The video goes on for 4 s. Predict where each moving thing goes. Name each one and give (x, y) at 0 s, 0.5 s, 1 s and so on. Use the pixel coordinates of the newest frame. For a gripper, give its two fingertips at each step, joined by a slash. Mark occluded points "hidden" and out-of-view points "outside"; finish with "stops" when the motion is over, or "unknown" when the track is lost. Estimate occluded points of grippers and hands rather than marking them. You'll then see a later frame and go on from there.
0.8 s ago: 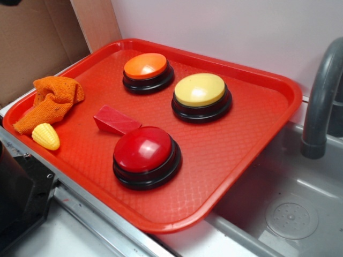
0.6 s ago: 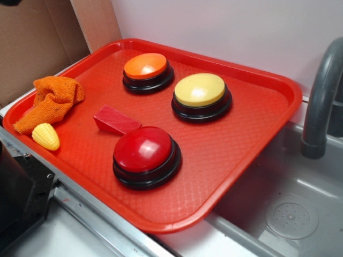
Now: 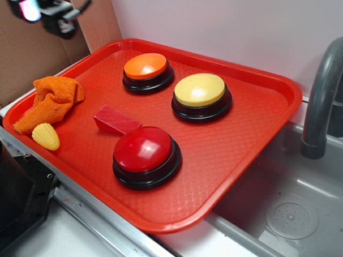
robot's right gripper: (42, 26)/(70, 38) (103, 42)/(130, 53) (124, 54)/(152, 63) (128, 55)/(155, 67) (118, 62)/(145, 73) (105, 45)/(132, 57) (98, 32)/(125, 43) (89, 26)/(117, 36) (82, 17)/(111, 26)

